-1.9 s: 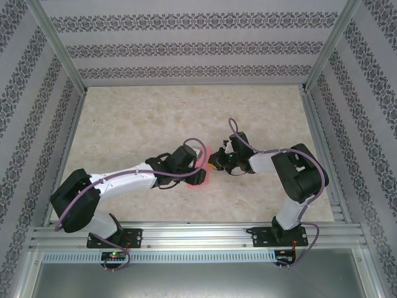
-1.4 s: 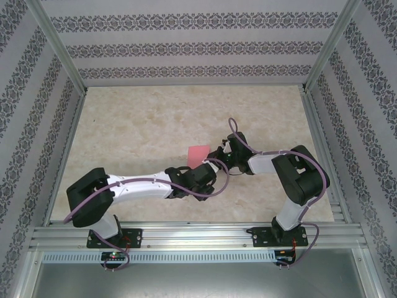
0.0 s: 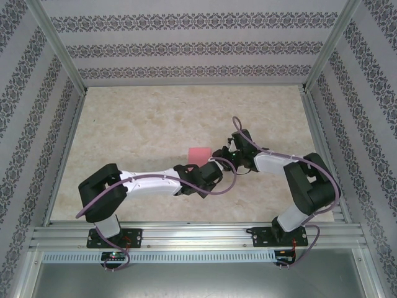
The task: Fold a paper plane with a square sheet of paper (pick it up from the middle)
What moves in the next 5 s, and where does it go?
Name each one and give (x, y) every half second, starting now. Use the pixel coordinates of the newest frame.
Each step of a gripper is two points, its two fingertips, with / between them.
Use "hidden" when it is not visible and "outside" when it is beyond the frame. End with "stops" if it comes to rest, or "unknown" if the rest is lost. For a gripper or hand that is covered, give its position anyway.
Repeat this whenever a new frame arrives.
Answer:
robot's left gripper: (204, 181)/(205, 181) (205, 181)/(205, 181) (202, 179)/(202, 179) (198, 174)/(198, 175) (196, 173)/(196, 173) stops
robot's right gripper: (210, 161)/(214, 164) (204, 153)/(205, 154) (202, 158)/(204, 159) stops

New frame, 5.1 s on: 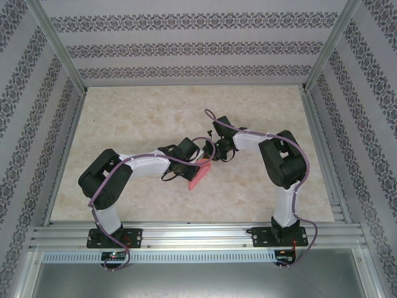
robot's right gripper: (202, 158)/(203, 159) (202, 158)/(203, 158) (202, 158)/(203, 159) (201, 157)/(203, 158) (211, 150)/(213, 151) (201, 168)/(201, 168) (201, 171)/(202, 172) stops

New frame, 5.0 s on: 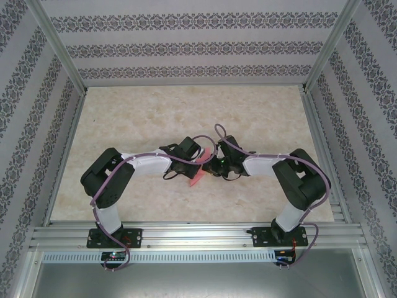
robot's right gripper: (202, 169)/(204, 171) (205, 167)/(206, 167) (205, 164)/(207, 165) (201, 173)/(202, 173) (199, 170)/(200, 171) (196, 177)/(197, 177) (194, 179)/(195, 179) (195, 183)/(195, 183) (191, 184)/(192, 184) (191, 184)/(192, 185) (190, 187)/(190, 187)

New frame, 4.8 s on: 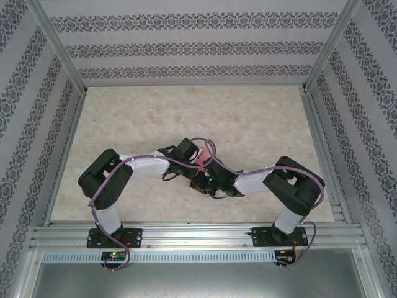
robot's left gripper: (192, 170)/(193, 171) (192, 170)/(193, 171) (187, 169)/(193, 172) (186, 165)/(192, 167) (193, 181)/(194, 181) (192, 181)/(192, 181) (191, 180)/(191, 180) (190, 180)/(190, 180) (190, 180)/(190, 180) (190, 179)/(190, 179) (193, 179)/(194, 179)
robot's right gripper: (190, 187)/(191, 187) (195, 178)/(196, 178) (198, 165)/(199, 166) (197, 168)/(198, 168) (197, 167)/(198, 168) (195, 165)/(196, 165) (194, 171)/(194, 171) (199, 163)/(200, 164) (205, 154)/(206, 155) (195, 166)/(196, 166) (196, 167)/(196, 167)

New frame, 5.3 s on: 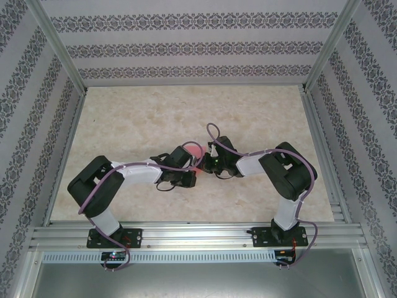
robot's left gripper: (193, 183)/(194, 183) (192, 184)/(192, 184) (189, 186)/(190, 186) (182, 186)/(183, 186) (187, 164)/(188, 163) (193, 161)/(194, 161) (192, 163)/(193, 163) (191, 166)/(191, 166) (187, 168)/(187, 168) stops
robot's right gripper: (196, 167)/(196, 167) (196, 167)/(196, 167) (196, 167)/(196, 167) (195, 166)/(196, 167) (200, 151)/(204, 153) (211, 159)/(216, 162) (209, 161)/(214, 164) (201, 160)/(206, 163) (200, 160)/(206, 163) (201, 160)/(207, 164) (198, 161)/(202, 165)

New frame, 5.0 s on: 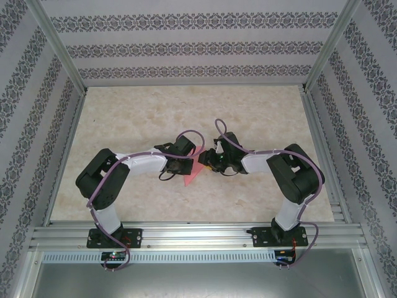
robot's left gripper: (185, 170)/(185, 170) (181, 169)/(186, 169) (188, 177)/(194, 179) (186, 175)/(191, 176) (187, 174)/(187, 174) (187, 174)/(188, 175) (187, 175)/(188, 175) (184, 176)/(184, 176) (187, 173)/(187, 173) stops
robot's right gripper: (198, 161)/(202, 165) (196, 159)/(196, 159) (198, 159)/(198, 159) (198, 158)/(198, 159) (197, 158)/(199, 159) (197, 155)/(200, 157) (198, 156)/(199, 158) (198, 153)/(202, 156) (197, 154)/(199, 156) (186, 159)/(187, 160) (186, 160)/(187, 160)

